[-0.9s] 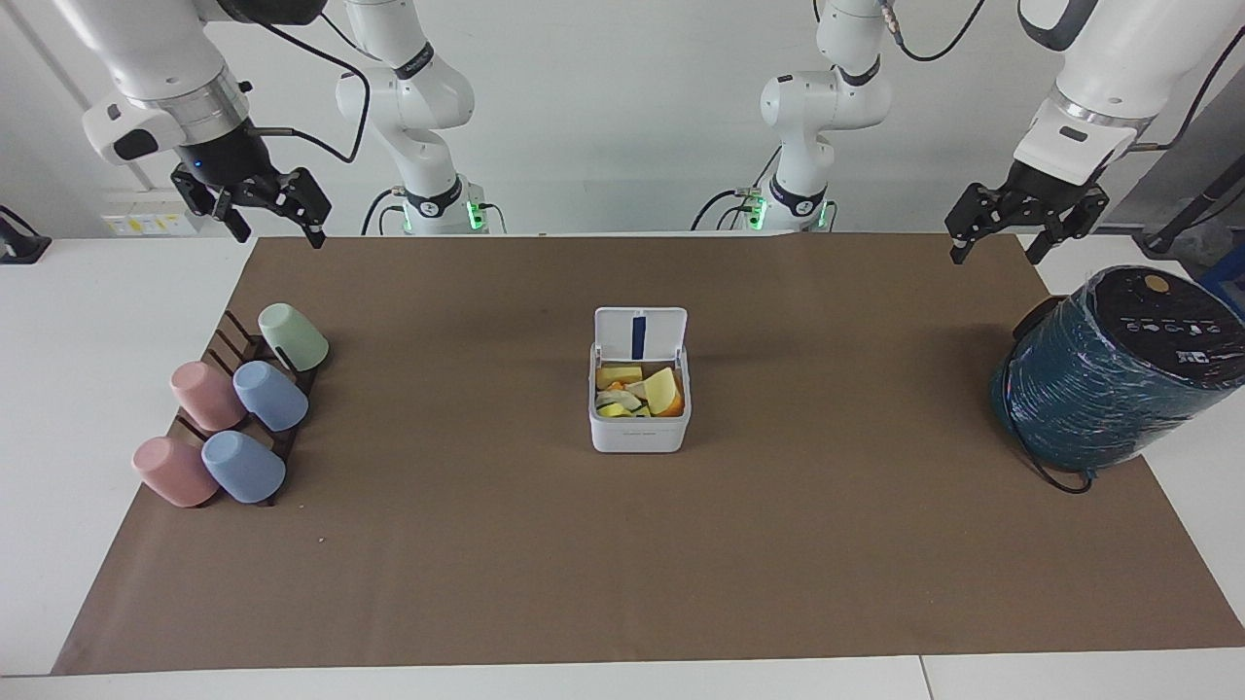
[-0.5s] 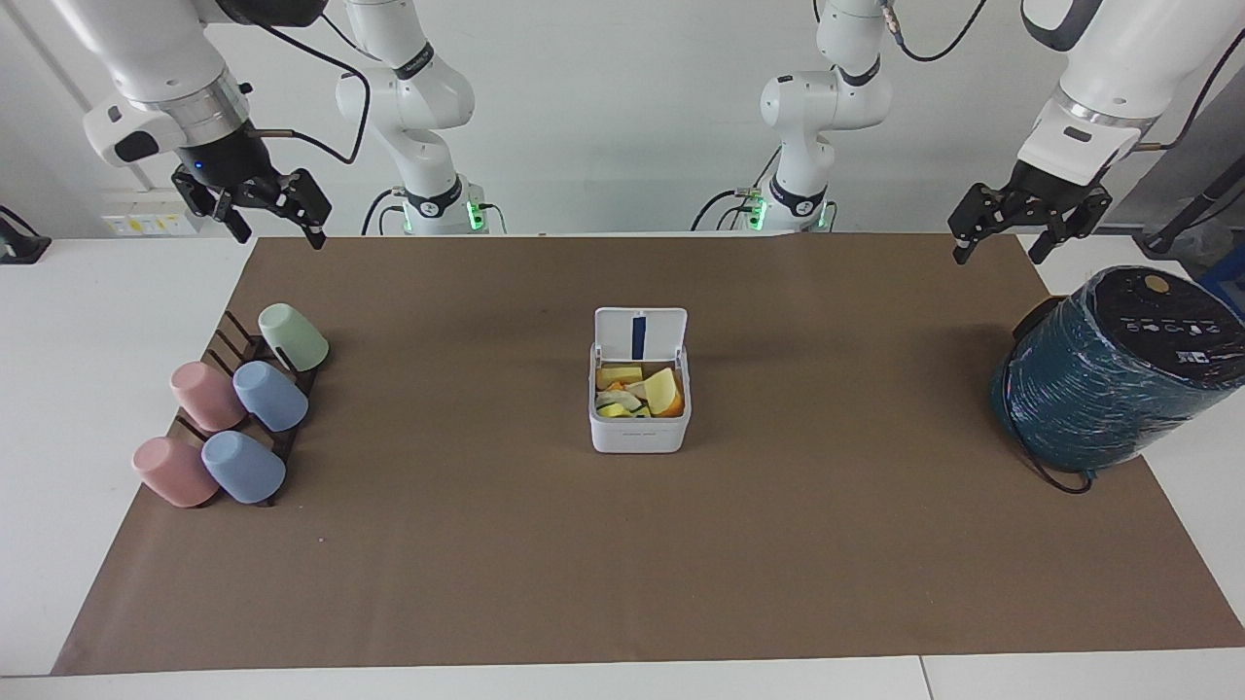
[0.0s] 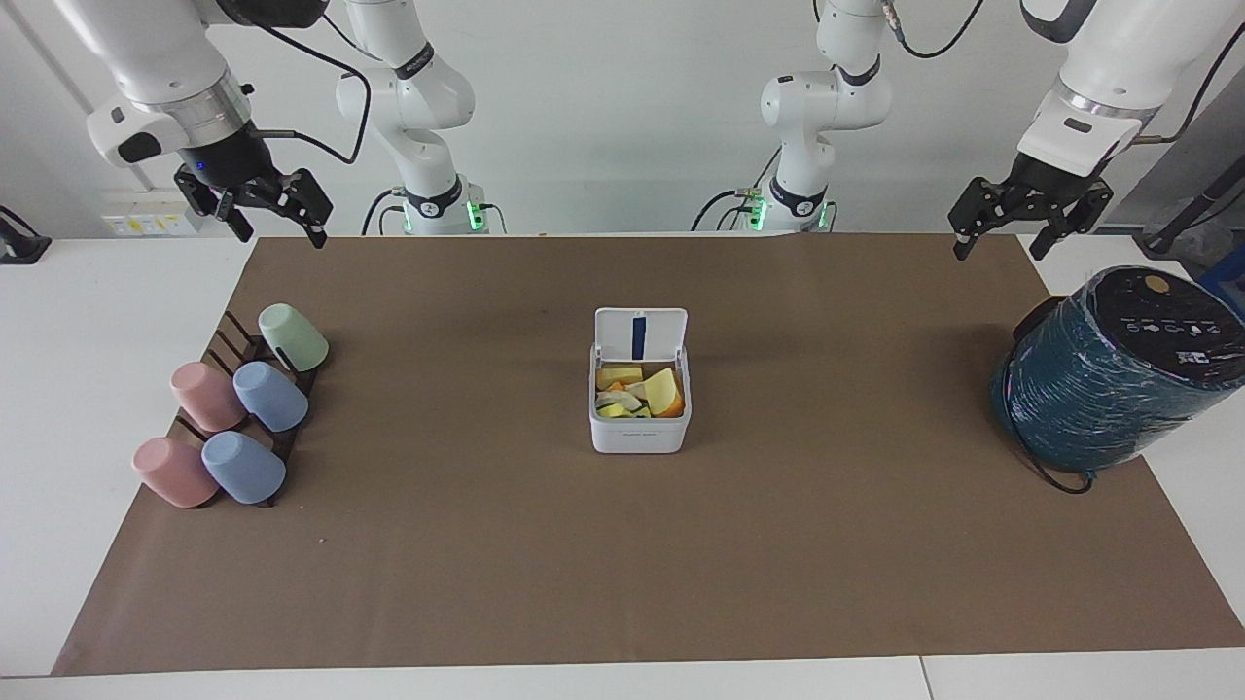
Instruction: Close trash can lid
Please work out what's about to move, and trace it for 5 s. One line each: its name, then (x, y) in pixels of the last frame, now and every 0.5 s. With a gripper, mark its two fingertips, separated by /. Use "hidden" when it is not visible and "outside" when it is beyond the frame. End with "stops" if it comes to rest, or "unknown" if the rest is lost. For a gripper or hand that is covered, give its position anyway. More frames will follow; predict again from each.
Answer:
white trash can lid: (640, 334) (640, 334) (640, 334) (640, 334) (640, 334) (640, 335) (640, 341) (640, 362) (638, 379) stops
left gripper: (245, 239)/(321, 247) (249, 239)/(323, 247) (253, 246)/(328, 252) (267, 252)/(342, 259) (272, 254)/(345, 263) (243, 251)/(315, 259) stops
right gripper: (959, 259)/(1035, 259) (935, 262)/(1013, 264) (870, 259)/(914, 261) (773, 258)/(789, 259) (685, 276)/(691, 278) (660, 305)/(666, 307) (651, 322)/(657, 324) (638, 369)/(644, 371) (630, 391)/(636, 393) (637, 380)/(642, 382) (704, 330)/(718, 333)

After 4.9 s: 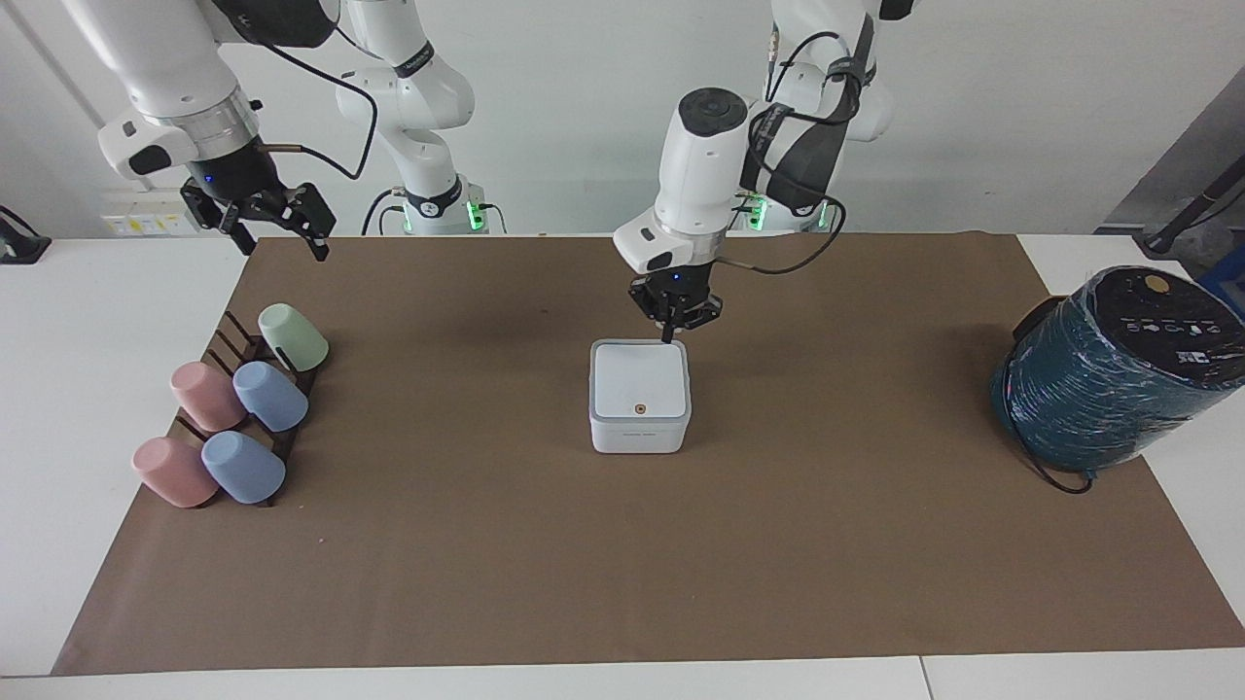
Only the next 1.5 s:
right gripper: (663, 340)/(669, 342) (829, 299)/(869, 305) (898, 299)/(970, 301) (947, 255)/(1021, 257)

